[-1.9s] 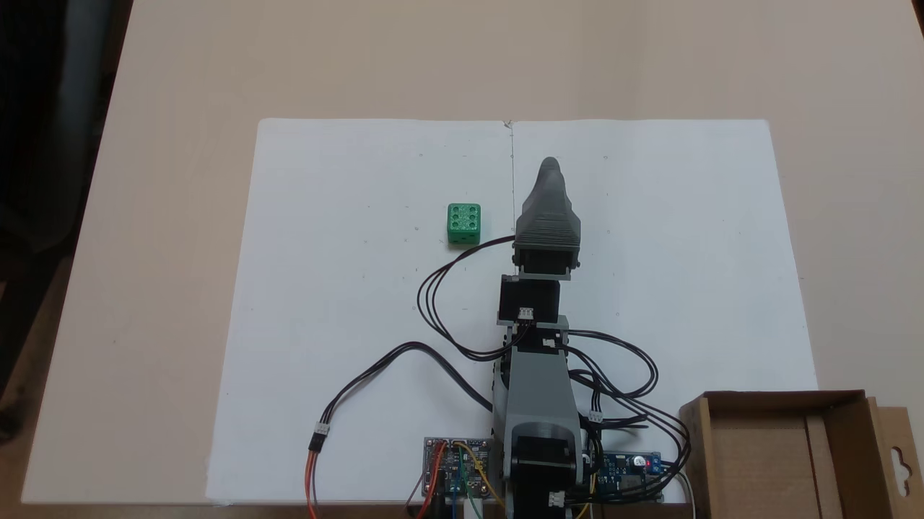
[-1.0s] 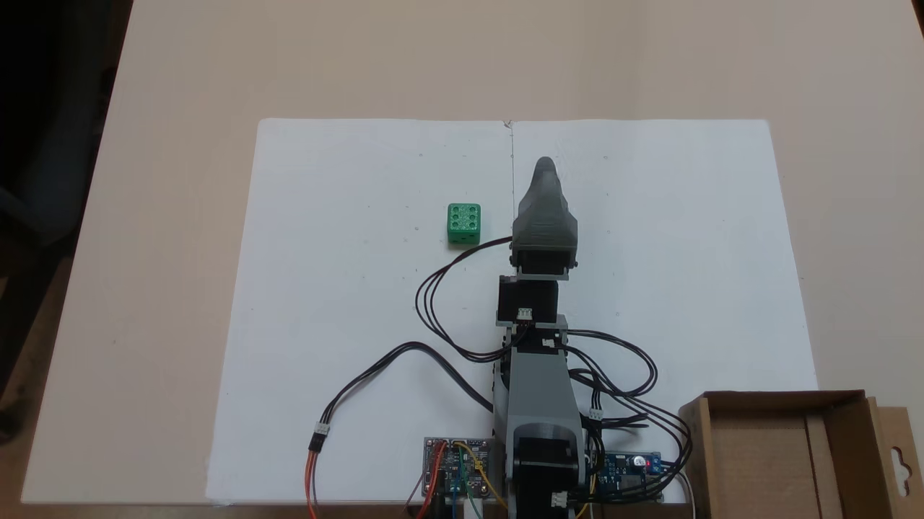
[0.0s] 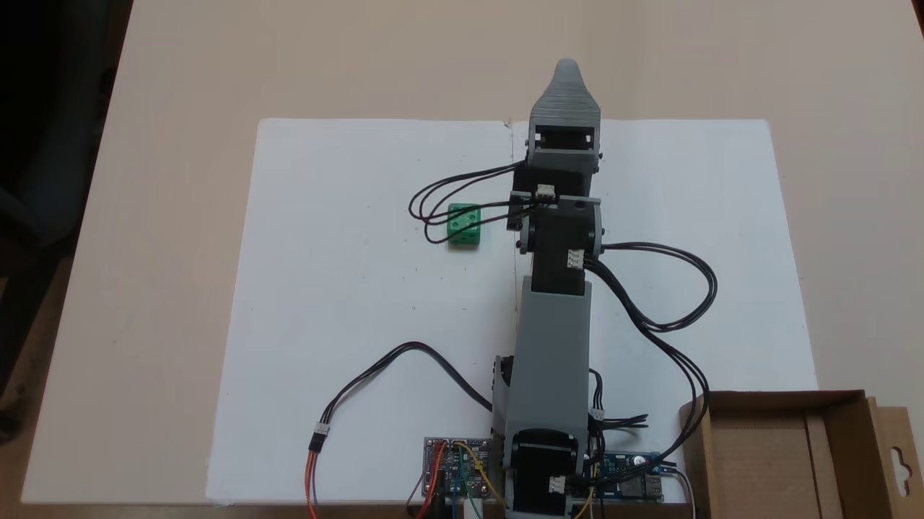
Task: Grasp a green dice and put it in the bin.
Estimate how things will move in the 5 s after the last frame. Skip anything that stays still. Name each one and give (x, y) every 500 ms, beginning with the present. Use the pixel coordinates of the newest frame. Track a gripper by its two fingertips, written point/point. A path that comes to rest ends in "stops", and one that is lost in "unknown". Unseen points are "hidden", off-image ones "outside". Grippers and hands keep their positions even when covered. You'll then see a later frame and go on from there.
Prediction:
gripper: (568, 42)/(555, 97) (524, 167)/(527, 225) (464, 191)/(494, 238) (413, 166)/(449, 205) (401, 163)/(439, 199) (409, 157)/(444, 194) (411, 170)/(446, 205) (418, 185)/(451, 219) (420, 191)/(452, 224) (426, 199)/(454, 227) (430, 206)/(452, 228)

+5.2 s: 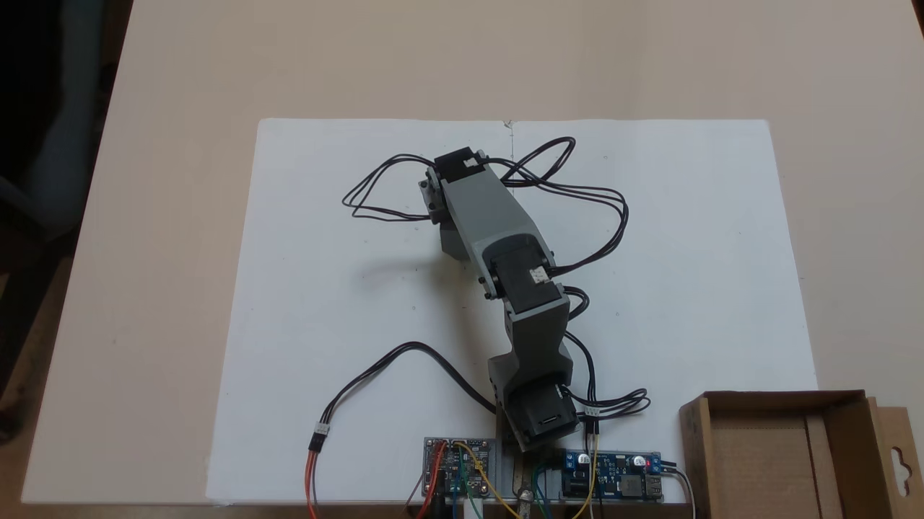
gripper: (431, 207)/(452, 228) (435, 212)/(452, 228) (428, 120)/(446, 141) (586, 97)/(585, 127) (781, 207)/(752, 224) (859, 402)/(822, 388) (840, 468)/(809, 448) (875, 485)/(817, 449) outside/(864, 402) (875, 204)/(815, 238) (689, 46)/(662, 106)

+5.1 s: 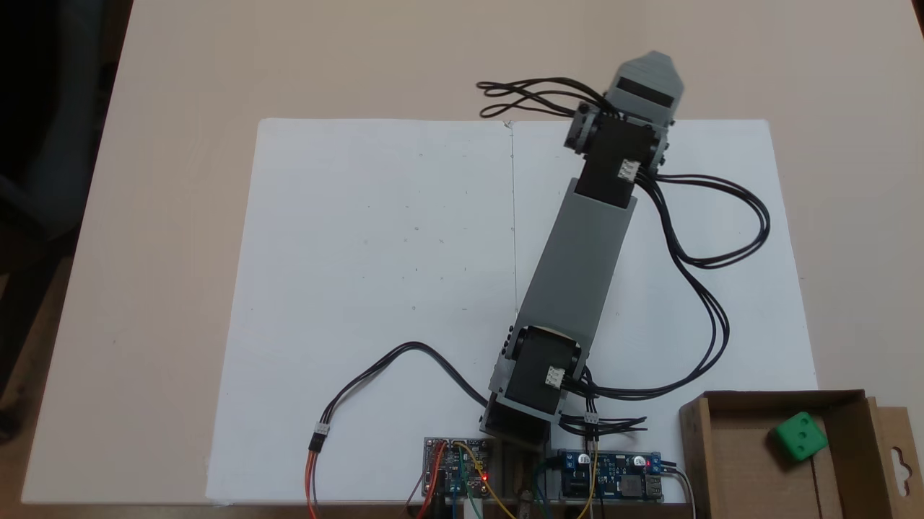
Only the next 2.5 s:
gripper: (648, 31)/(627, 94) (584, 64)/(574, 122) (562, 54)/(556, 106) (531, 90)/(528, 134) (534, 192)/(530, 232) (534, 185)/(530, 219)

